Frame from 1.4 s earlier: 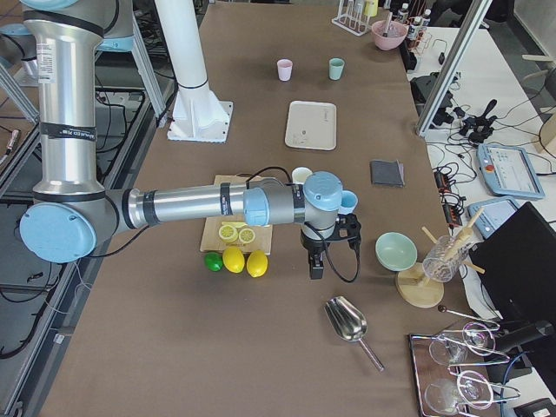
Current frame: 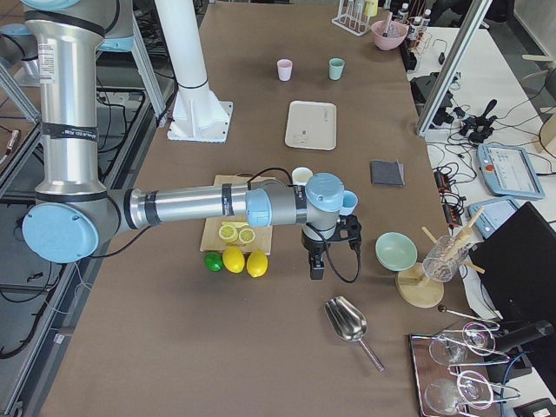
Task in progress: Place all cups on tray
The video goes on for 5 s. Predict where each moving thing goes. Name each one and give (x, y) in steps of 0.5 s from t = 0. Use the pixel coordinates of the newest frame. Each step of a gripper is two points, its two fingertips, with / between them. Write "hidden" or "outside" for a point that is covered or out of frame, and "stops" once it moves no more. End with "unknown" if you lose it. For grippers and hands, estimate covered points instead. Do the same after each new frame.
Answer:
white cup: (301, 181) (301, 181) (301, 181) (301, 181) (301, 181) (302, 179) (304, 169) (307, 159) (309, 150) (309, 142) (309, 135)
robot's left gripper: outside outside outside outside (316, 14)/(316, 20) (314, 29)/(315, 35) (311, 36)/(313, 43) (301, 48)/(303, 56) (290, 57)/(290, 65) (285, 54)/(283, 62) (286, 59)/(285, 67)
robot's right gripper: (311, 247)/(314, 275) (311, 245)/(314, 273) (311, 237)/(316, 264) (315, 206)/(318, 230) (313, 179)/(313, 202) (306, 170)/(306, 189) (299, 180)/(299, 192) (303, 175)/(303, 175) (308, 150)/(308, 151) (306, 146)/(306, 146) (308, 139)/(308, 140)

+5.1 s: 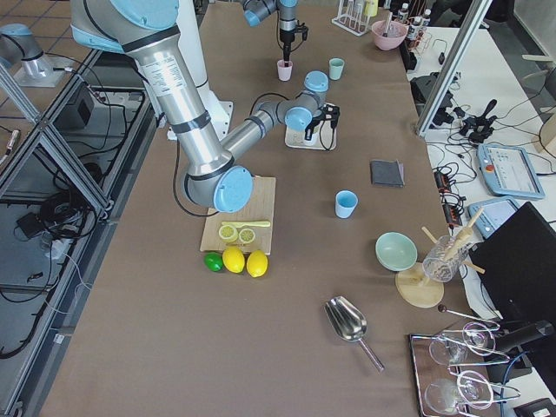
pink cup: (285, 70) (291, 74) (296, 79) (306, 93) (313, 102) (313, 102) (313, 102) (313, 102) (313, 102) hidden hidden
blue cup: (346, 204) (346, 204) (346, 204) (346, 204) (346, 204) (346, 204) (346, 204) (345, 196) (341, 157) (335, 143) (327, 136)
robot's left gripper: (287, 60)/(286, 67) (291, 67)/(291, 67) (301, 75)/(301, 75) (311, 88)/(311, 88) (317, 96)/(317, 97) (323, 87)/(324, 95) (335, 71)/(336, 81) (341, 61)/(342, 71) (342, 52)/(339, 62) (340, 53)/(337, 62) (339, 61)/(337, 65)
robot's right gripper: (308, 138)/(308, 139) (304, 138)/(304, 138) (303, 135)/(303, 136) (312, 126)/(310, 138) (338, 143)/(337, 162) (356, 176)/(358, 197) (348, 198)/(350, 218) (341, 203)/(342, 213) (341, 165)/(341, 165) (332, 134)/(332, 134) (323, 134)/(323, 134)

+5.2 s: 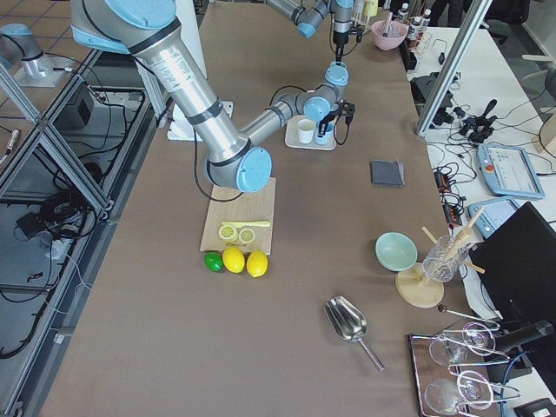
green cup: (337, 70) (334, 83) (331, 95) (329, 106) (329, 108) stops
robot's left gripper: (338, 65)/(338, 66) (339, 75)/(339, 75) (332, 92)/(332, 92) (331, 101)/(331, 101) (330, 102)/(330, 103) (334, 86)/(335, 94) (339, 42)/(339, 51) (335, 3)/(330, 14) outside/(316, 2) outside/(312, 3) outside/(311, 0)
robot's right gripper: (320, 133)/(320, 136) (327, 124)/(325, 138) (332, 128)/(329, 147) (334, 133)/(331, 152) (336, 134)/(332, 153) (348, 139)/(344, 159) (362, 175)/(362, 199) (355, 231)/(361, 259) (338, 259)/(345, 290) stops

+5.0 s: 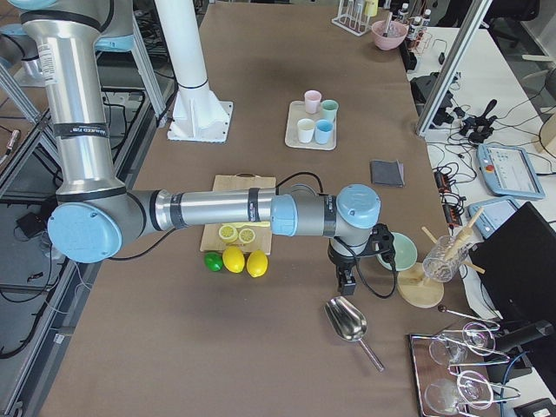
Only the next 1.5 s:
robot's right gripper: (334, 258)/(341, 289) (334, 256)/(341, 287) (326, 258)/(332, 290) (322, 259)/(328, 290)

